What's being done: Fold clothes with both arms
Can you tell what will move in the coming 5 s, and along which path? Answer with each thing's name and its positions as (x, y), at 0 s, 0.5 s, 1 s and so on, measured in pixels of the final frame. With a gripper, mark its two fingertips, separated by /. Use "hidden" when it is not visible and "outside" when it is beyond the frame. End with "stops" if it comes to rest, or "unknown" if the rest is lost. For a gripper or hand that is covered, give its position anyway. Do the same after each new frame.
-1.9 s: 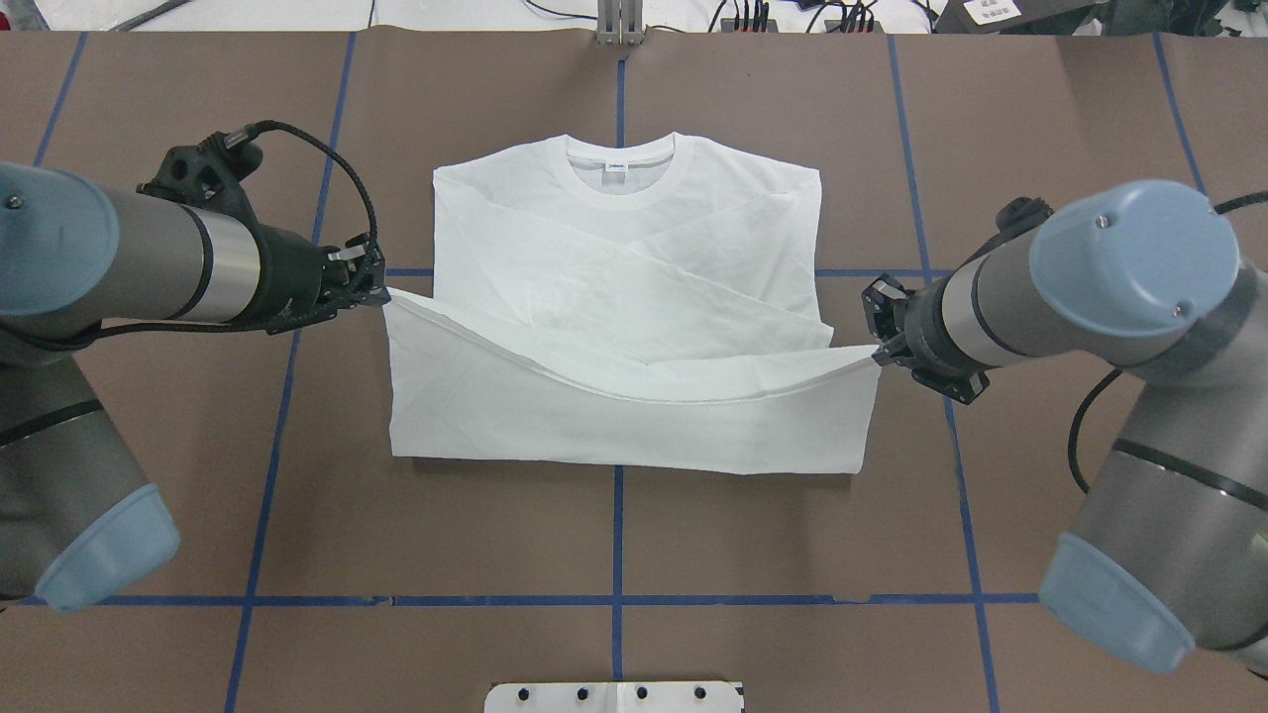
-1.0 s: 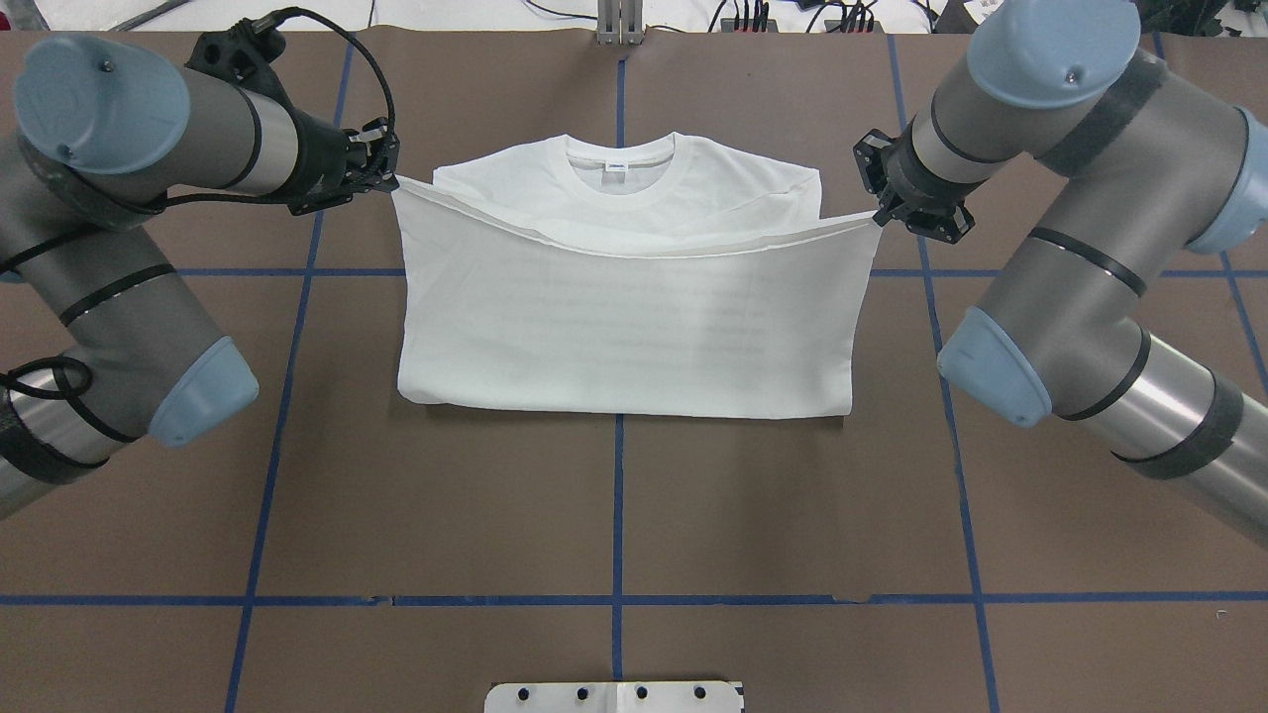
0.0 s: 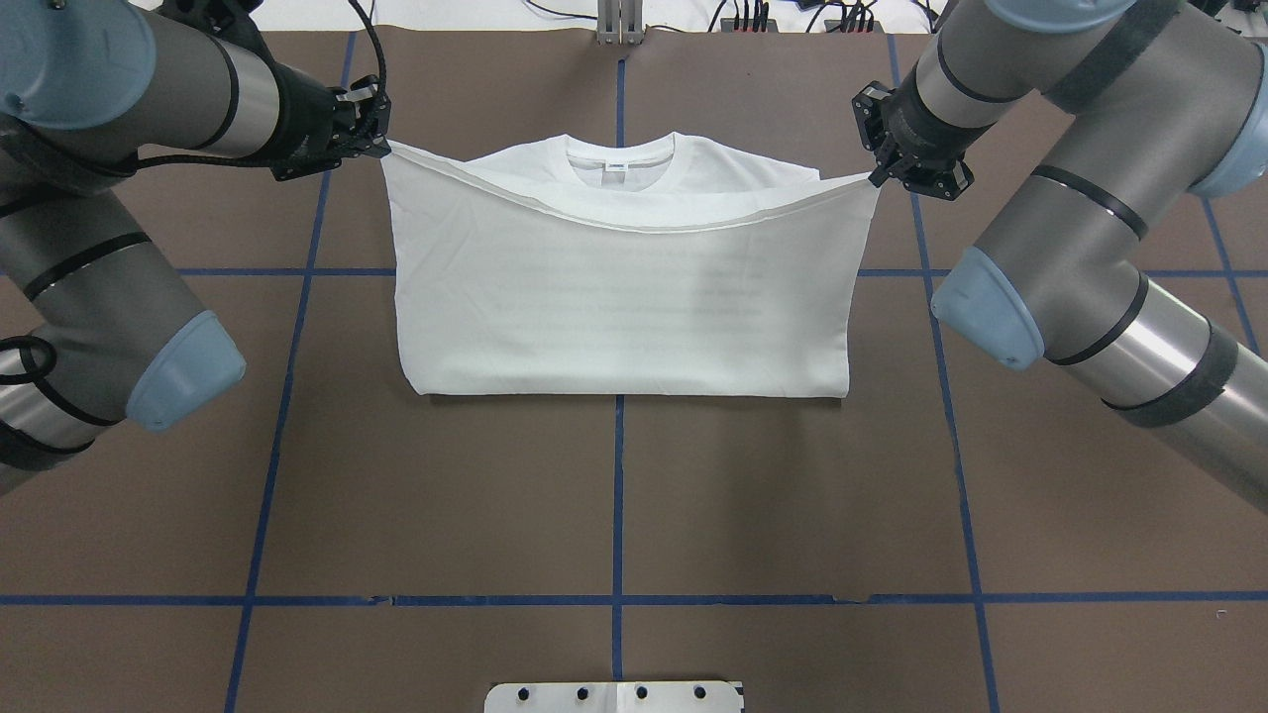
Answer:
robot's left gripper: (383, 147)/(383, 147) (392, 154)/(392, 153) (414, 154)/(414, 153) (429, 160)/(430, 159) (443, 163)/(443, 163) (441, 163)/(441, 163) (438, 168)/(438, 167) (430, 176)/(430, 176) (420, 182)/(433, 175) (394, 187)/(426, 173) (390, 186)/(422, 173)
robot's right gripper: (877, 180)/(878, 180) (867, 190)/(867, 191) (835, 185)/(835, 186) (823, 190)/(823, 190) (821, 194)/(822, 194) (825, 194)/(825, 194) (823, 190)/(823, 191) (823, 189)/(823, 189) (823, 184)/(832, 192) (801, 149)/(846, 191) (808, 211)/(857, 267)

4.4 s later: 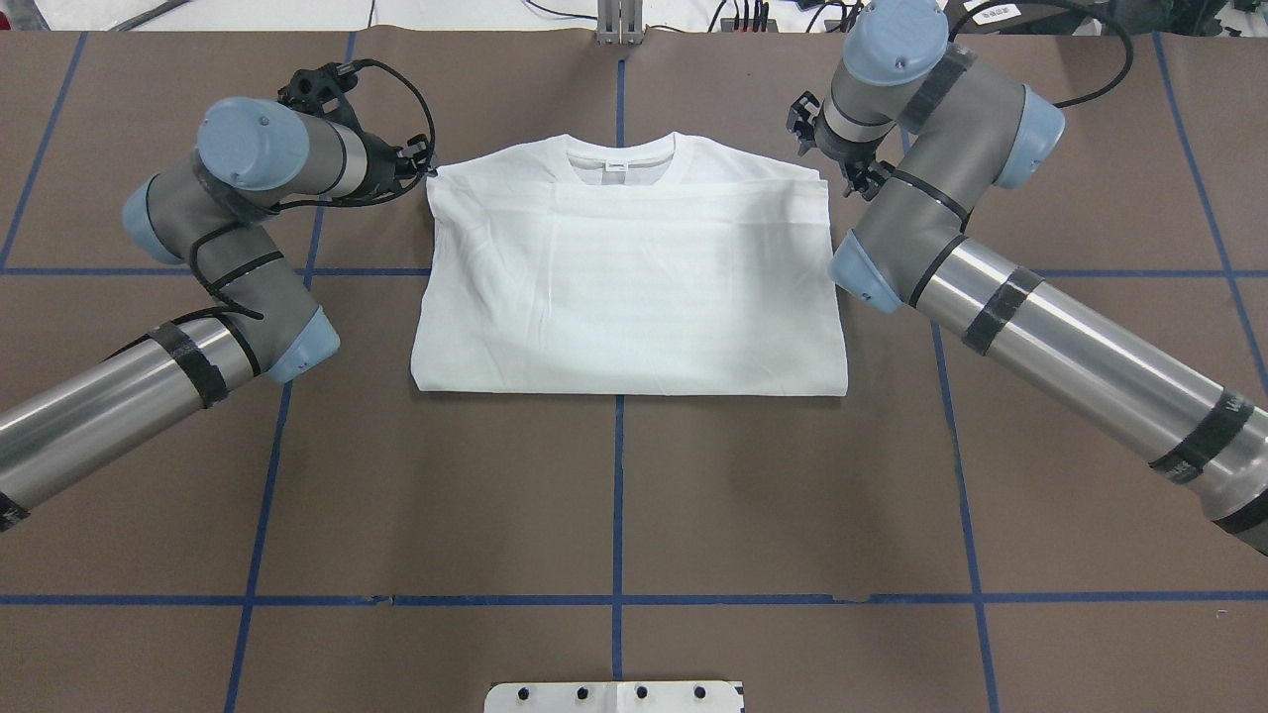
white T-shirt: (628, 273) (628, 273) (628, 273) (628, 273) (628, 273) (628, 273) (628, 273) (647, 301) (679, 361) (722, 454) (729, 473)
robot's left gripper: (400, 187)/(432, 172) (390, 187)/(422, 173) (390, 186)/(422, 172) (389, 185)/(421, 172) (391, 183)/(423, 169) (385, 185)/(417, 171) (382, 186)/(414, 173) (385, 184)/(417, 170) (384, 196)/(420, 179) (378, 240)/(425, 211) (393, 308)/(445, 267)
robot's right gripper: (807, 155)/(846, 190) (807, 188)/(856, 241) (812, 277)/(857, 339) (817, 335)/(855, 398) (827, 358)/(862, 416) (826, 375)/(844, 404) (830, 387)/(831, 388) (834, 398)/(834, 399) (838, 554)/(839, 555) (833, 706)/(834, 707) (816, 706)/outside

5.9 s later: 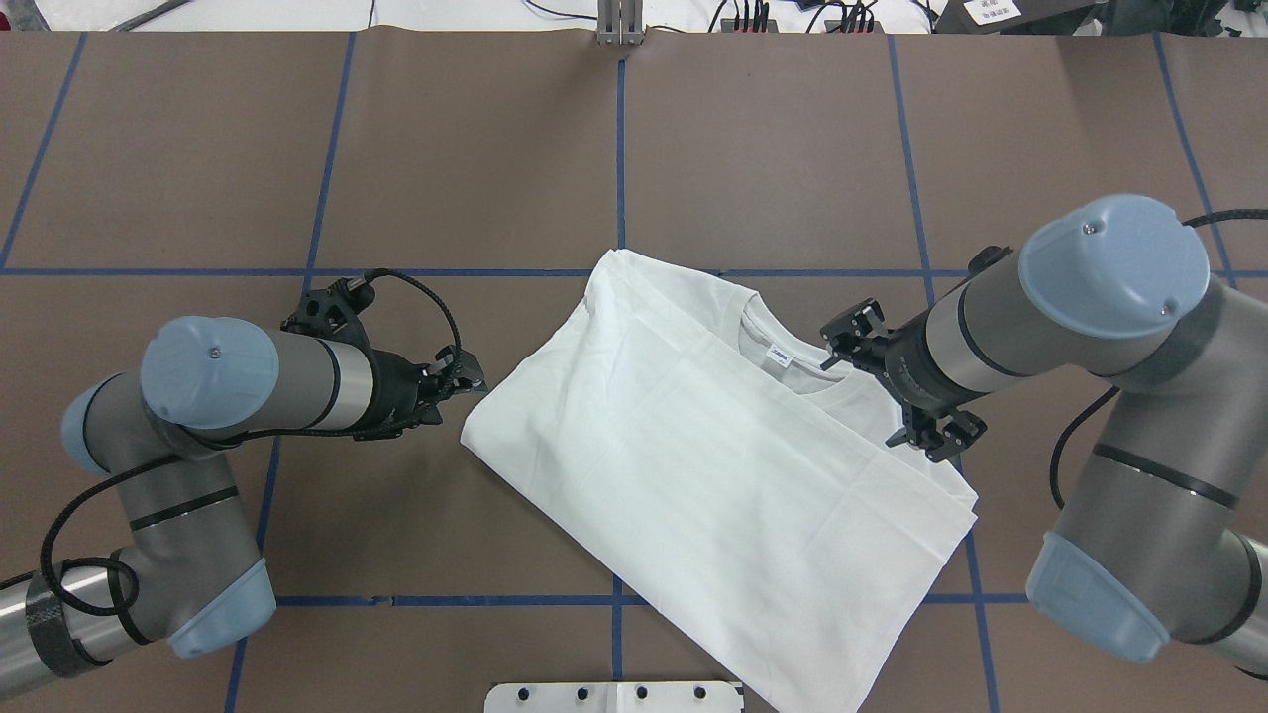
white T-shirt: (729, 473) (729, 473) (729, 473) (729, 473) (729, 473) (702, 447) (649, 391) (625, 355) (621, 351) stops
robot's left gripper: (440, 414)/(484, 385) (460, 446)/(498, 424) (462, 452)/(496, 433) (464, 451)/(490, 436) (476, 438)/(477, 438) (454, 375)/(455, 375) (466, 227)/(467, 227) (493, 138)/(496, 136) (447, 136)/(481, 119) (412, 152)/(446, 133) (403, 156)/(437, 138)
robot's right gripper: (829, 371)/(888, 440) (840, 341)/(898, 407) (842, 341)/(900, 407) (843, 340)/(901, 405) (843, 339)/(901, 404) (837, 335)/(895, 401) (839, 329)/(897, 395) (834, 322)/(891, 388) (793, 350)/(851, 415) (735, 433)/(786, 500) (718, 473)/(763, 539)

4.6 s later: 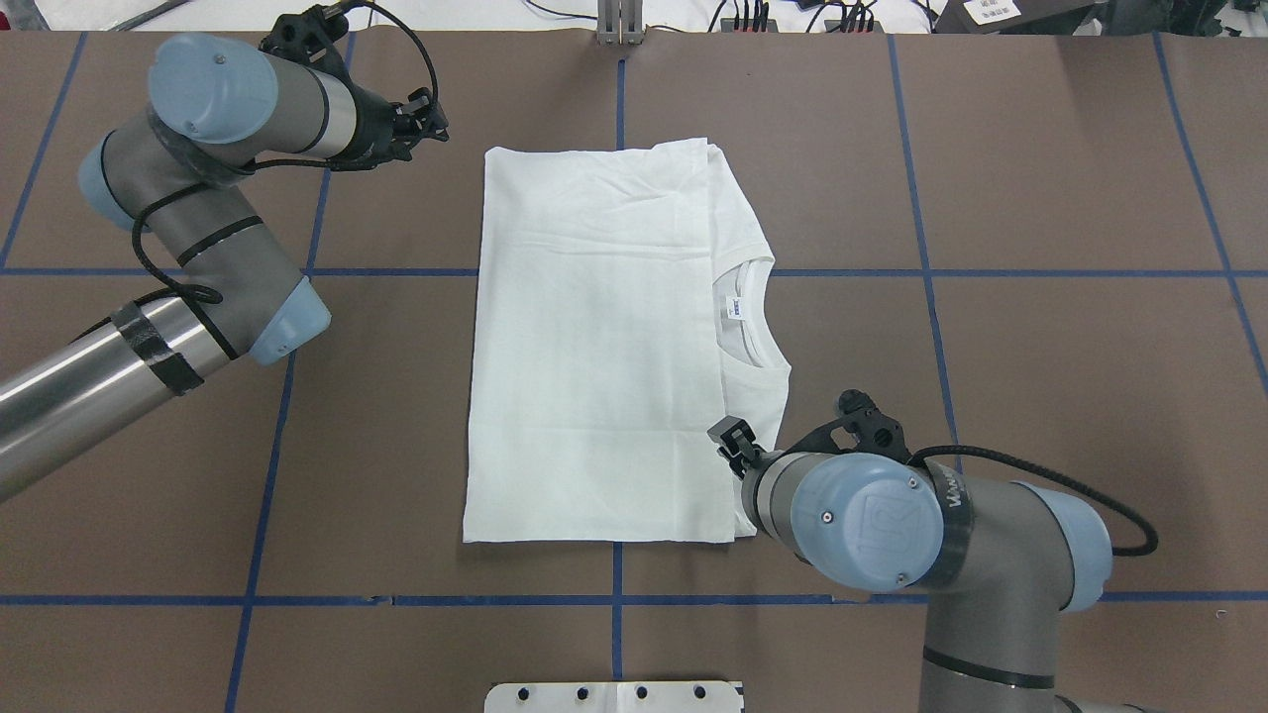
robot's left gripper: (409, 153)/(443, 135) (403, 156)/(437, 138) (403, 156)/(436, 137) (402, 156)/(436, 137) (400, 157)/(434, 138) (399, 157)/(432, 138) (398, 157)/(432, 138) (398, 157)/(432, 138) (398, 157)/(432, 138) (398, 163)/(431, 143) (414, 279)/(445, 253)
robot's right gripper: (728, 451)/(777, 518) (716, 475)/(759, 542) (711, 482)/(752, 545) (713, 490)/(747, 544) (719, 499)/(743, 536) (722, 498)/(746, 536) (725, 499)/(753, 542) (729, 505)/(752, 541) (738, 523)/(739, 525) (745, 527)/(745, 529) (751, 527)/(752, 529)

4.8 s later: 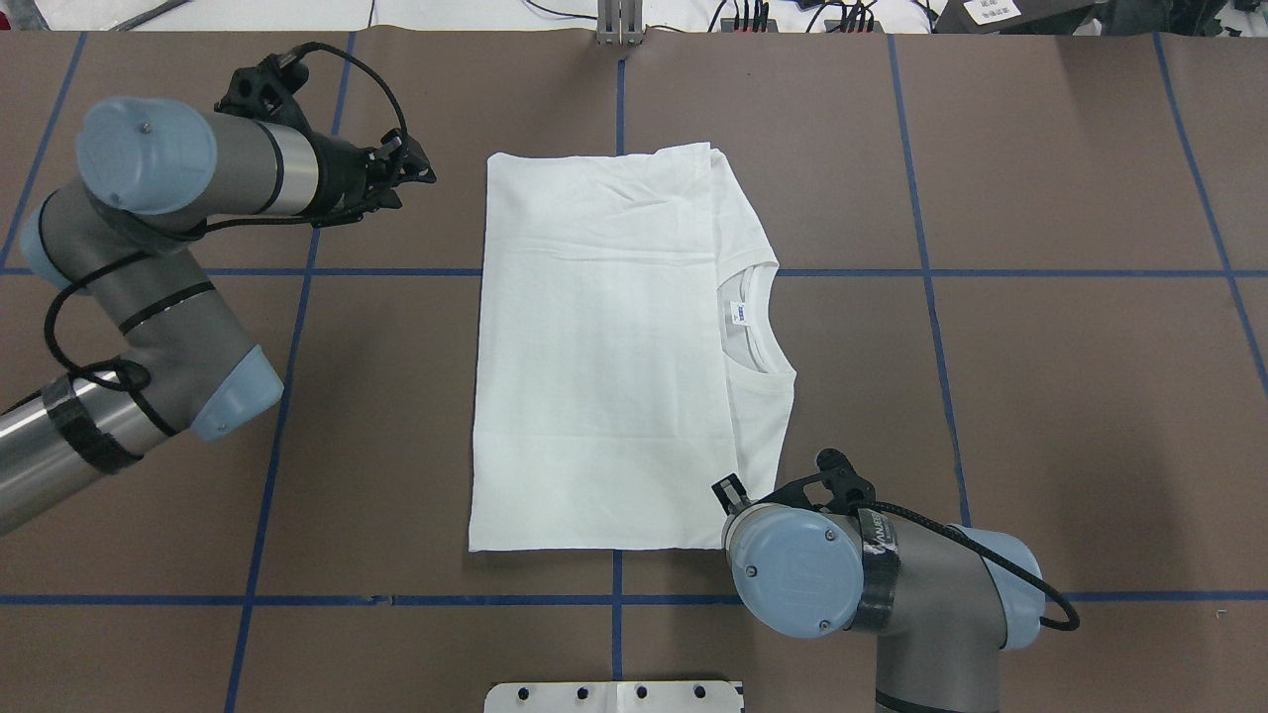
white T-shirt: (622, 353) (625, 356) (628, 360) (628, 360) (628, 360) (628, 362) (630, 365) (627, 391) (622, 418) (616, 369) (620, 348)
robot's left gripper: (400, 206)/(432, 182) (443, 395)/(473, 366) (470, 518)/(501, 490) (470, 546)/(500, 519) (472, 559)/(498, 535) (483, 559)/(490, 553) (490, 556)/(491, 555) (478, 577)/(479, 576) (479, 594)/(479, 593) (488, 473)/(489, 472) (479, 347)/(480, 347)
robot's right gripper: (748, 528)/(749, 529) (758, 528)/(759, 530) (759, 533)/(760, 535) (757, 535)/(758, 537) (754, 536)/(755, 538) (753, 537)/(754, 539) (755, 538)/(756, 539) (760, 554)/(761, 556) (768, 556)/(769, 557) (765, 447)/(766, 449) (760, 349)/(761, 351)

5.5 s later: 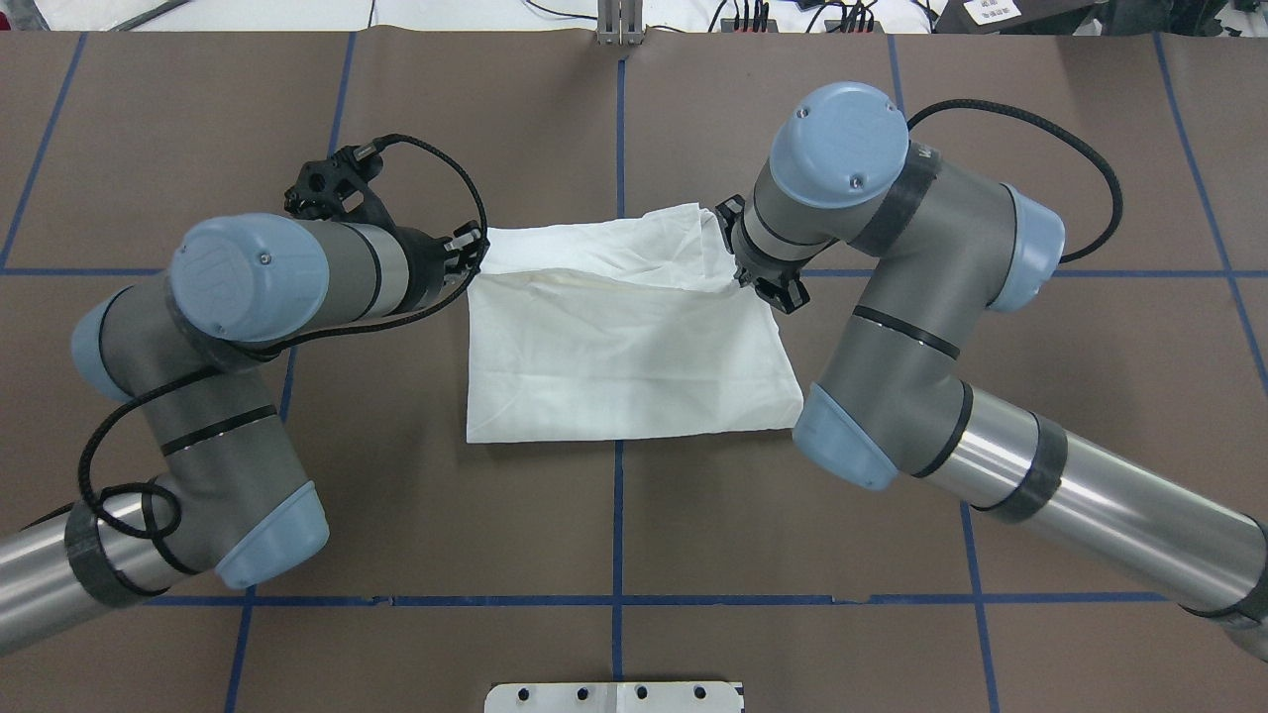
white T-shirt: (620, 331) (615, 318) (610, 307) stops
robot's left gripper: (471, 268)/(472, 268) (469, 218)/(470, 217) (468, 210)/(468, 210) (430, 187)/(458, 172) (399, 156)/(432, 143) (282, 141)/(319, 141) (61, 153)/(96, 167) outside outside outside outside
robot's right gripper: (745, 281)/(746, 283) (717, 228)/(718, 230) (709, 213)/(710, 215) (722, 170)/(741, 191) (765, 131)/(818, 175) (904, 140)/(968, 174) (1124, 159)/(1198, 181) outside outside outside outside

